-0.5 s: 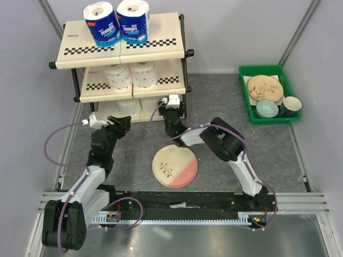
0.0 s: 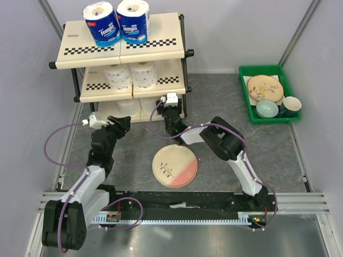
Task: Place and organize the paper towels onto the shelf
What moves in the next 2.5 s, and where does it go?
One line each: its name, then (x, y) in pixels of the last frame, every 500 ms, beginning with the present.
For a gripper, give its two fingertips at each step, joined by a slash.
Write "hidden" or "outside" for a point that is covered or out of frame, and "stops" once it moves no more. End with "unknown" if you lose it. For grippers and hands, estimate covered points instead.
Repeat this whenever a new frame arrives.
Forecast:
robot's left gripper: (122, 122)/(129, 117) (121, 121)/(128, 116) (116, 124)/(125, 118) (108, 131)/(120, 121) (106, 143)/(120, 135) (105, 147)/(118, 139)
robot's right gripper: (161, 101)/(175, 100) (161, 102)/(174, 100) (164, 111)/(179, 108) (171, 127)/(190, 122) (201, 143)/(219, 141) (214, 146)/(233, 144)

